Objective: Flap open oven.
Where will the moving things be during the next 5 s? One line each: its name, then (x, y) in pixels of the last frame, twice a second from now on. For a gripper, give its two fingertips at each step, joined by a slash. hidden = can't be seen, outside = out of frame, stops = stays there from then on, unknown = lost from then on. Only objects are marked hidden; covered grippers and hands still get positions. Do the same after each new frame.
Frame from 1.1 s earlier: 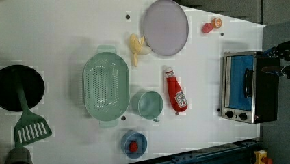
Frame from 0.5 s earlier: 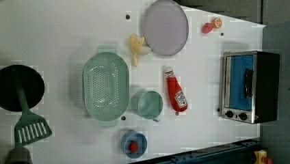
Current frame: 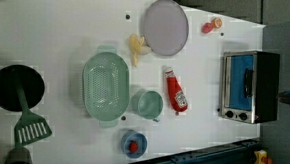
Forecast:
blue oven door with black handle: (240, 83) (240, 83) (240, 83) (240, 83) (240, 83) (240, 83) (239, 83) (234, 82) (223, 82) (216, 82) (216, 82)
robot gripper: (277, 96)/(279, 95) (277, 93)/(279, 91) (272, 86)/(274, 85) (258, 85)/(260, 85) (251, 85)/(254, 84) (248, 86)/(250, 85) (244, 85)/(246, 84) (231, 84)/(233, 84) (211, 83)/(213, 82) (203, 83)/(205, 82) (199, 76)/(200, 74)

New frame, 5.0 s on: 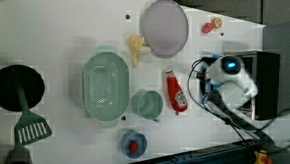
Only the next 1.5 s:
robot gripper: (197, 77)/(198, 75) (218, 71)/(217, 67) (252, 81)/(252, 77) (271, 90)/(270, 88)

